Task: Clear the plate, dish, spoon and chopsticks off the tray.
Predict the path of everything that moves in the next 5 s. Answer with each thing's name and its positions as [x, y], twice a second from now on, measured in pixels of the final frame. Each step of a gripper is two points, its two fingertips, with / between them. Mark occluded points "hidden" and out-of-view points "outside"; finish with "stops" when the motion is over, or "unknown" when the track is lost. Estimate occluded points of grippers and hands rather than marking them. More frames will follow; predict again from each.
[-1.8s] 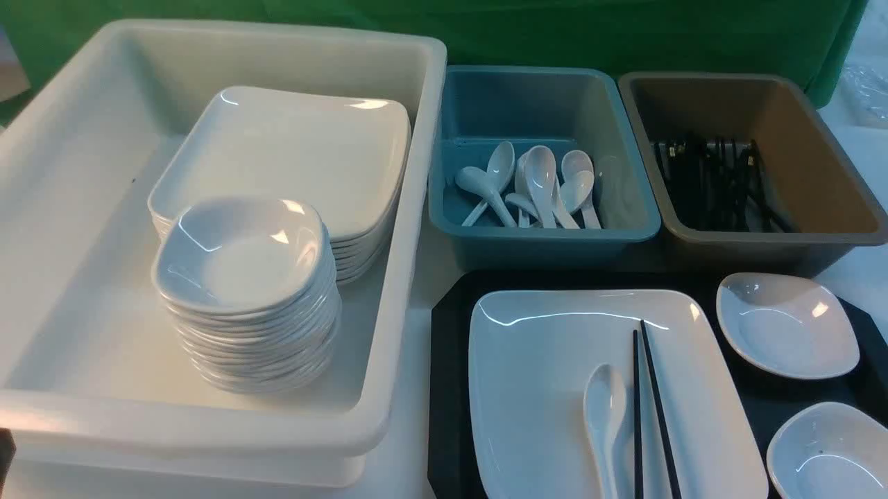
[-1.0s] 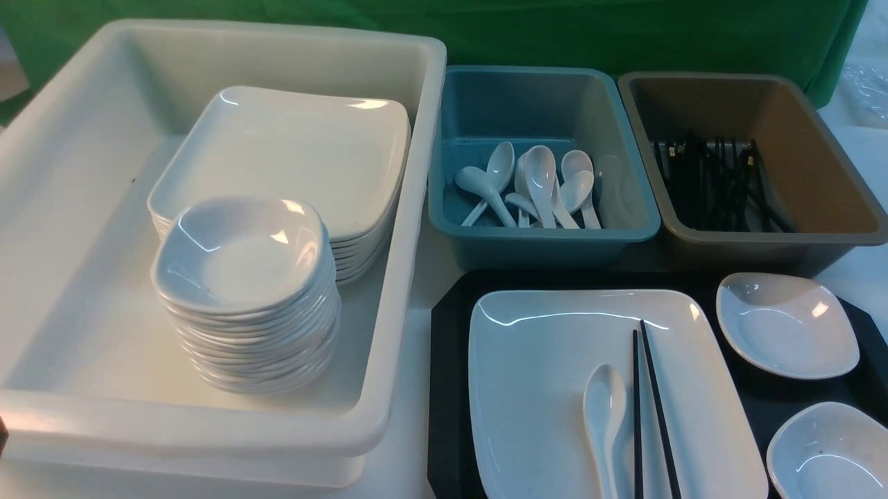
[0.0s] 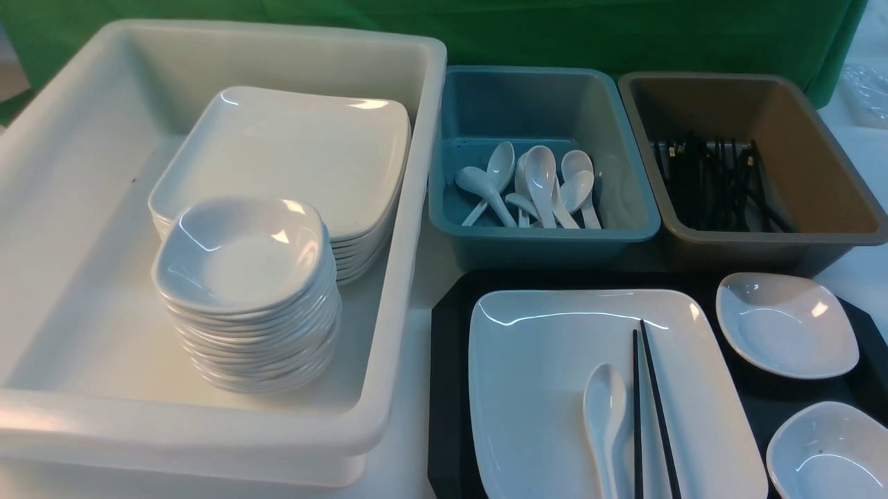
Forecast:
pair of black chopsticks: [651, 412] [651, 412] [651, 412] [651, 412] [651, 412] [652, 413] [665, 402] [712, 302] [763, 145] [742, 144] [727, 184]
white soup spoon: [605, 424] [605, 424] [605, 424] [605, 424] [607, 425] [609, 427] [603, 424] [599, 423] [589, 423] [585, 423] [598, 423]
robot's left gripper: outside [138, 296]/[139, 296] [378, 323]/[378, 323] [484, 399]/[484, 399] [486, 379]/[486, 379] [488, 376]/[488, 376] [489, 374]/[489, 374] [562, 241]/[562, 241] [616, 40]/[617, 40] [603, 117]/[603, 118] [558, 320]/[558, 321]
robot's right gripper: outside outside [787, 407]/[806, 402] [649, 435]/[713, 420] [631, 429]/[694, 421] [624, 436]/[679, 432] [640, 437]/[656, 436] [675, 332]/[692, 330] [768, 83]/[783, 85] [724, 105]/[744, 108] [814, 108]/[828, 108]

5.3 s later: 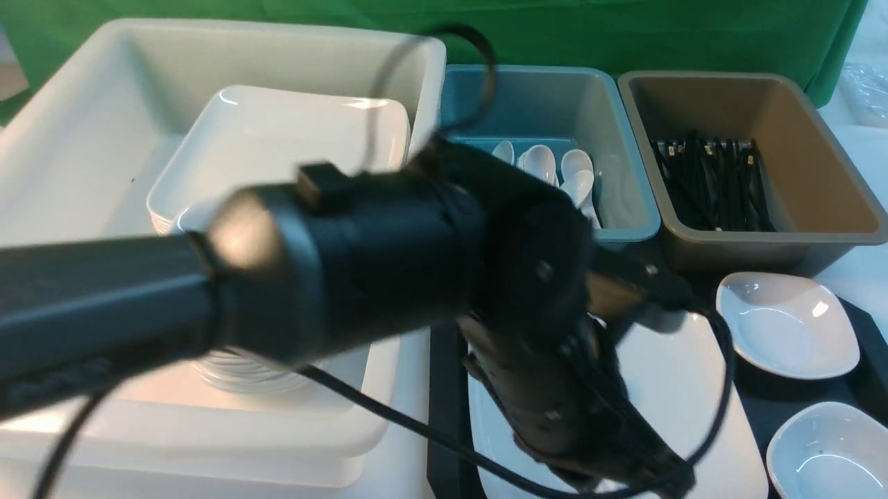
white soup spoon: hidden hidden hidden [628, 371] [595, 111] [524, 102] [483, 187] hidden [483, 187] hidden hidden
robot's left gripper: [592, 471]/[592, 471] [605, 465]/[650, 491] [583, 481]/outside [606, 417]/[615, 422] [580, 132]/[588, 135] [508, 134]/[526, 137] [488, 153]/[502, 157] [533, 414]/[534, 415] [521, 472]/[533, 486] [661, 449]/[677, 459] [653, 366]/[654, 366]
robot's right gripper: outside outside outside outside outside [851, 179]/[861, 178] [827, 223]/[836, 221] [835, 273]/[844, 268] [881, 330]/outside outside outside

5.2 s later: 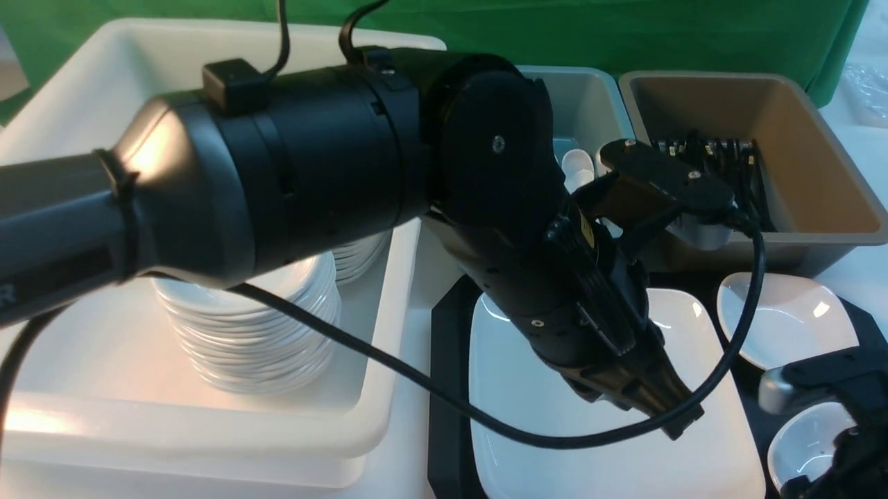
small white dish: [834, 456] [847, 447] [863, 376] [605, 232] [360, 164] [224, 216] [233, 250] stops
small white dish: [787, 326] [787, 326] [787, 326] [787, 326] [787, 326] [787, 326] [787, 326] [787, 326] [787, 326] [801, 335] [819, 346]
robot's left gripper: [638, 388]/[639, 389] [630, 392]/[631, 393] [616, 348]/[617, 349] [412, 80]/[412, 80] outside [2, 143]/[3, 143] [22, 151]/[23, 151] [249, 197]/[250, 197] [434, 331]/[435, 331] [429, 334]/[430, 335] [424, 334]/[425, 335]
robot's right gripper: outside outside [865, 392]/[873, 389] [728, 218]/[734, 215] [285, 165]/[292, 159] [212, 240]/[224, 223] [194, 245]/[251, 185] [620, 127]/[624, 124] [779, 361]/[827, 337] [756, 383]/[800, 356] [755, 377]/[770, 367]

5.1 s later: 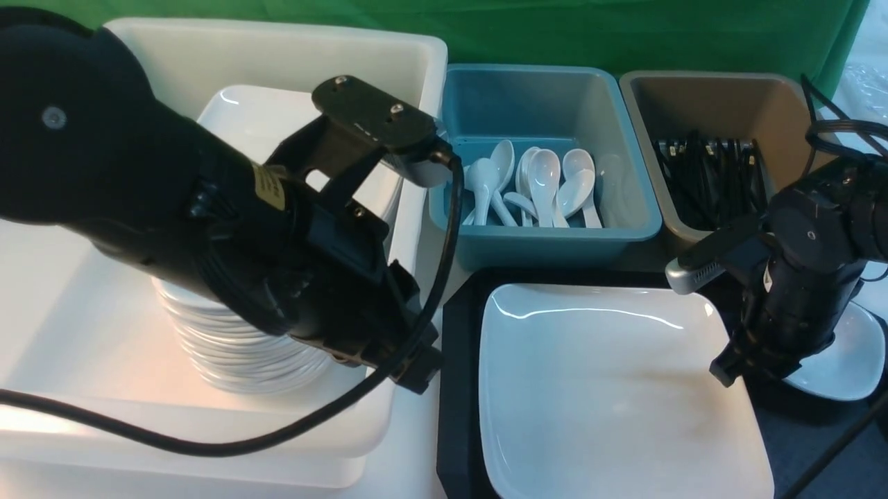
small white dish: [823, 348] [774, 265] [616, 158] [370, 124] [248, 162] [233, 229] [234, 248] stops
robot's left gripper: [424, 334]/[425, 335] [462, 243]/[463, 243] [445, 117]/[446, 117] [127, 83]/[128, 84] outside [24, 225]/[25, 224] [57, 213]/[59, 213] [142, 230]/[143, 230] [266, 312]/[266, 313] [476, 423]/[476, 424] [530, 373]/[531, 374]
robot's right gripper: [759, 378]/[774, 368] [785, 294]/[793, 291] [645, 135]/[650, 133] [351, 116]/[357, 111] [243, 202]/[248, 195] [220, 258]/[260, 212] [281, 191]/[341, 134] [540, 107]/[545, 104] [847, 421]/[850, 421] [768, 485]/outside [754, 470]/[808, 490]

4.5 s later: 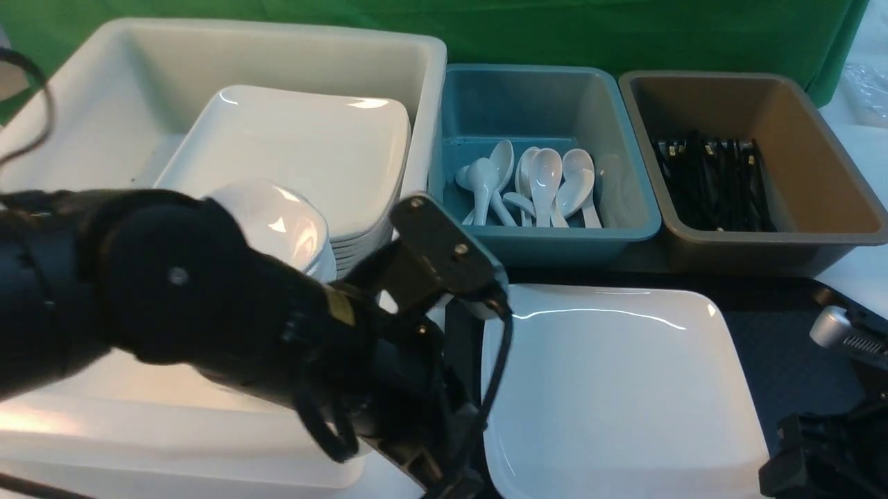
white square plate: [622, 396] [622, 396] [606, 395] [631, 383] [660, 352] [679, 202] [524, 49] [337, 14] [306, 43] [292, 76] [289, 106]
robot's left gripper: [476, 423]/[476, 424] [530, 373]/[531, 374] [533, 364]/[533, 365] [525, 381]/[526, 381] [507, 368]/[508, 368] [366, 153]/[367, 154] [29, 81]/[30, 80] [21, 81]/[22, 81] [21, 80]/[22, 80] [22, 81]/[23, 81] [62, 95]/[63, 95]
robot's right gripper: [768, 485]/outside [754, 470]/[808, 490] [726, 474]/[751, 482] [759, 426]/[768, 429] [806, 368]/[812, 369] [847, 207]/[854, 208] [692, 2]/[697, 5] [474, 3]/[478, 7] [434, 71]/[438, 75] [403, 106]/[407, 110] [396, 126]/[401, 130]

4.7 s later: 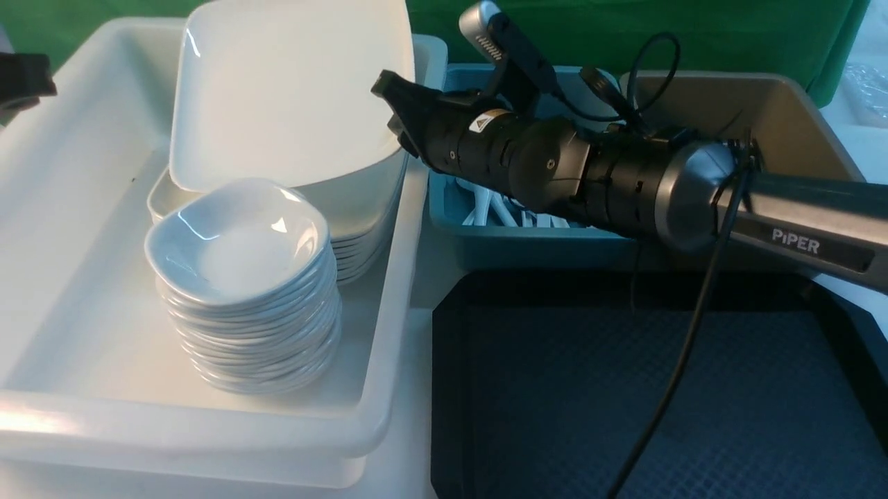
white square plate: [291, 91] [287, 115] [282, 139] [277, 162] stops
robot's left gripper: [22, 81]/[23, 81] [94, 118]/[95, 118] [96, 119]/[97, 119] [135, 128]/[136, 128] [272, 169]/[273, 170] [280, 196]/[281, 196] [269, 252]/[270, 252] [168, 305]/[169, 306] [131, 315]/[133, 315] [25, 241]/[27, 242] outside
robot's right gripper: [402, 121]/[406, 124] [392, 124]/[403, 133] [381, 138]/[402, 155] [462, 98]/[470, 99] outside outside outside outside outside stops

